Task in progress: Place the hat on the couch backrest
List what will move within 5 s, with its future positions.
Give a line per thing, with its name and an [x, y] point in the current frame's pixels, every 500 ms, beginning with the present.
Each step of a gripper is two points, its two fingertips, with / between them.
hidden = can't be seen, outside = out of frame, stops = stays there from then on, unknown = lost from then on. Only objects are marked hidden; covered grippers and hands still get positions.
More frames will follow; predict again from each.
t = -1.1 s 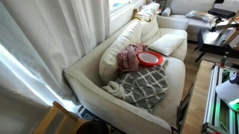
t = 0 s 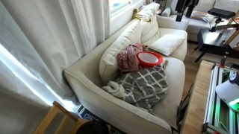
red plastic hat: [150, 60] [150, 60] [150, 60] [150, 60] [150, 60] [150, 60] [150, 60] [150, 60] [150, 57] [145, 54] [129, 55]
gripper: [186, 18]/[177, 22] [164, 40]/[155, 45] [157, 50]/[150, 55] [156, 49]/[148, 54] [149, 53]/[144, 58] [147, 57]/[142, 63] [145, 60]/[142, 64] [143, 61]/[142, 62] [143, 57]/[143, 58] [144, 52]/[143, 52] [126, 51]/[126, 51]

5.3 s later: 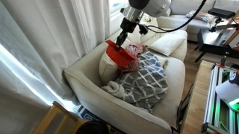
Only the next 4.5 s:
red plastic hat: [120, 55] [111, 58] [102, 56] [91, 47] [90, 42] [96, 40] [98, 44] [99, 51] [100, 54] [100, 54]
gripper: [117, 50]/[117, 51] [103, 55]/[103, 56] [99, 53]/[99, 54] [81, 39]/[80, 39] [88, 37]/[88, 37] [96, 33]/[96, 33] [92, 37]/[91, 37] [102, 45]/[96, 46] [108, 52]/[102, 55] [119, 63]/[113, 67]

